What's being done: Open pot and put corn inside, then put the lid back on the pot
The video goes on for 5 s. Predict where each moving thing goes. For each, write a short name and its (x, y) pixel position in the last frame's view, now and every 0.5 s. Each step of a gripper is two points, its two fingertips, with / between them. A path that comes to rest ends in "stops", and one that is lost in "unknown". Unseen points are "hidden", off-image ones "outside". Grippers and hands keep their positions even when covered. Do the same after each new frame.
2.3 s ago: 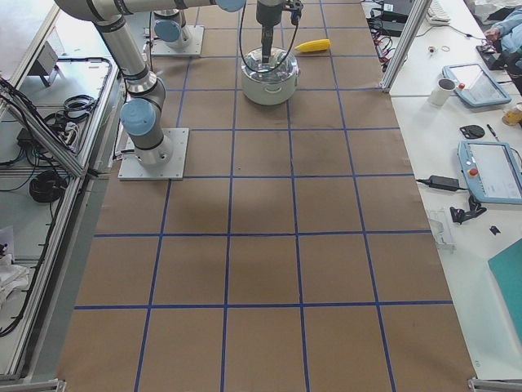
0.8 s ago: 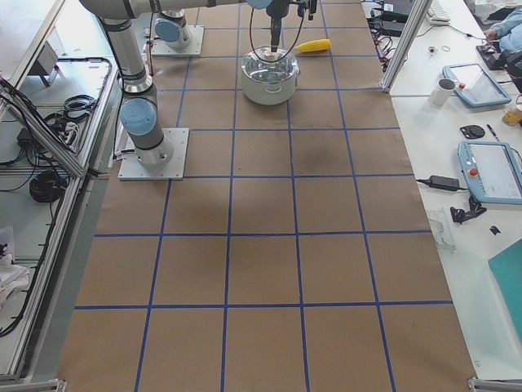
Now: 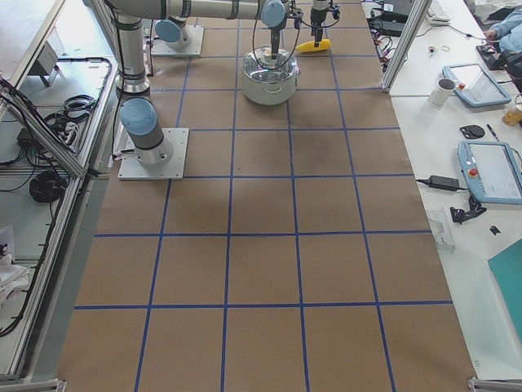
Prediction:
yellow corn cob: (313, 46) (314, 41) (314, 37) (313, 31) (308, 20) (301, 20) (290, 37) (280, 51) (275, 56) (272, 64) (272, 75)
robot's left gripper: (312, 37)/(316, 47) (312, 42)/(315, 52) (313, 46)/(314, 51) (312, 30)/(314, 35) (305, 18)/(306, 22) (300, 22)/(301, 26) (289, 39)/(290, 43) (277, 54)/(277, 59) (272, 60)/(271, 65) (272, 60)/(272, 67) (273, 50)/(274, 63)
robot's right gripper: (274, 45)/(274, 59) (270, 50)/(270, 63) (269, 53)/(270, 63) (270, 54)/(270, 62) (272, 50)/(272, 58) (274, 47)/(275, 56) (276, 56)/(277, 65) (273, 58)/(274, 67) stops

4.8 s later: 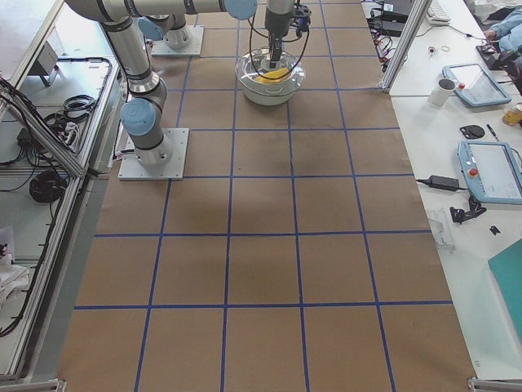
glass pot lid: (270, 71) (269, 67) (269, 63) (271, 59) (271, 60) (271, 63) stops
robot's left gripper: (272, 53)/(273, 65) (283, 31)/(285, 43) outside/(301, 5) outside outside outside outside stops
robot's right gripper: (272, 58)/(273, 67) (271, 57)/(272, 67) (273, 46)/(274, 54) (273, 46)/(273, 53) (272, 51)/(272, 59) stops

